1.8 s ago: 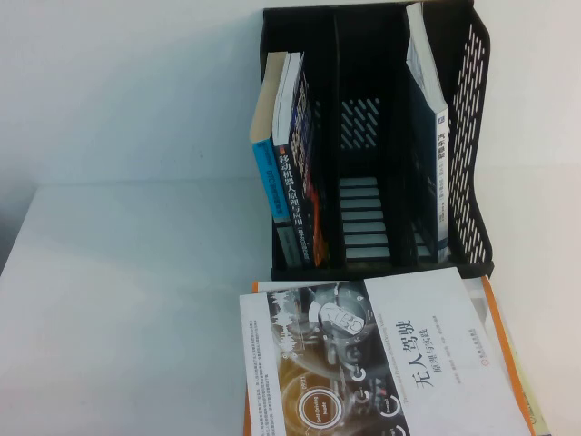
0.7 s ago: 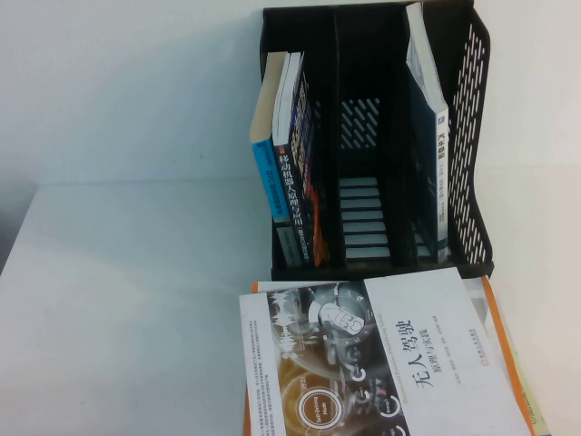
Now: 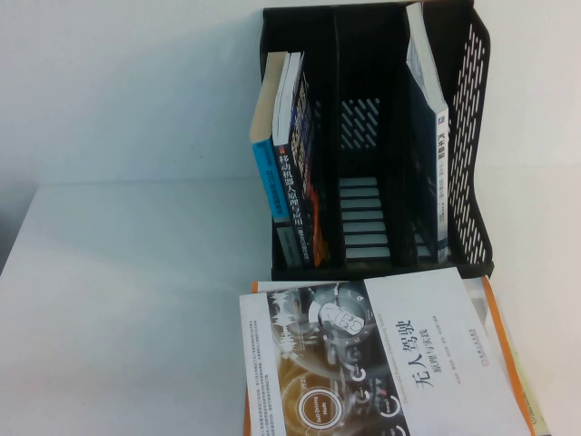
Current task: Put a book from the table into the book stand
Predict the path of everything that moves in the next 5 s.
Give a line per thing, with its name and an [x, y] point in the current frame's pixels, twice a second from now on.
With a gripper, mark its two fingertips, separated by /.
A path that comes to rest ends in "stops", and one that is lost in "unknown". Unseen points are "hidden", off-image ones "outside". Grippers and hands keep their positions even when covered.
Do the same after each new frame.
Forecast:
white book with brown dashboard cover picture: [365, 363] [365, 363] [365, 363] [365, 363] [362, 363] [358, 362] [330, 362] [309, 361] [293, 360] [277, 359] [249, 335]
robot's left gripper: outside outside outside [33, 364]/[33, 364] [188, 364]/[188, 364] [207, 360]/[213, 354] [191, 371]/[213, 340] [193, 366]/[202, 333] [213, 380]/[223, 348] [219, 372]/[222, 363] [208, 344]/[211, 338]
robot's right gripper: outside outside outside outside [529, 364]/[529, 364] [490, 359]/[490, 359] [449, 367]/[449, 367] [437, 354]/[437, 354] [414, 352]/[414, 352] [404, 351]/[404, 351] [457, 304]/[457, 304]

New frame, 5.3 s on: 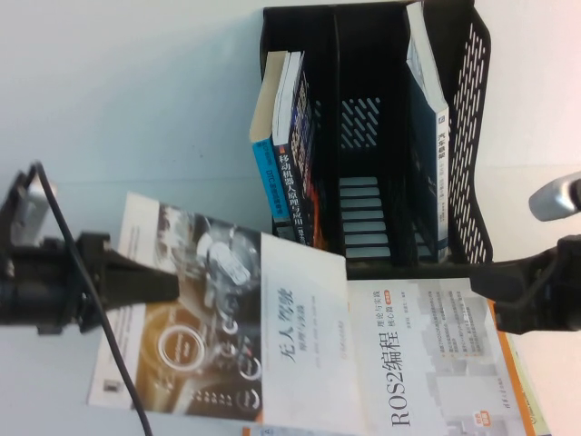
white book with brown dashboard cover picture: [232, 321] [255, 253] [300, 153] [320, 148] [340, 143] [347, 144] [350, 146] stops
robot's left gripper: [183, 295]/[188, 289] [215, 221]/[221, 215] [279, 114]/[288, 107] [324, 87]/[333, 82] [341, 98]/[351, 94] [344, 97]/[374, 87] [308, 22]/[311, 22] outside outside [112, 230]/[112, 230] [123, 279]/[123, 279]
robot's right gripper: [470, 276]/[470, 276] [475, 259]/[475, 259] [503, 192]/[503, 191] [518, 184]/[518, 184] [515, 188]/[515, 188] [507, 197]/[507, 197] [513, 300]/[513, 300] outside outside outside outside

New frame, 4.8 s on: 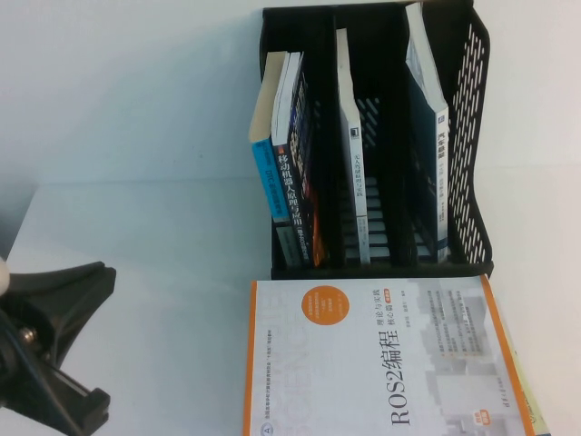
robot's left gripper: [122, 277]/[122, 277] [123, 279]/[123, 279] [123, 279]/[123, 280] [125, 297]/[125, 297] outside outside outside outside outside stops

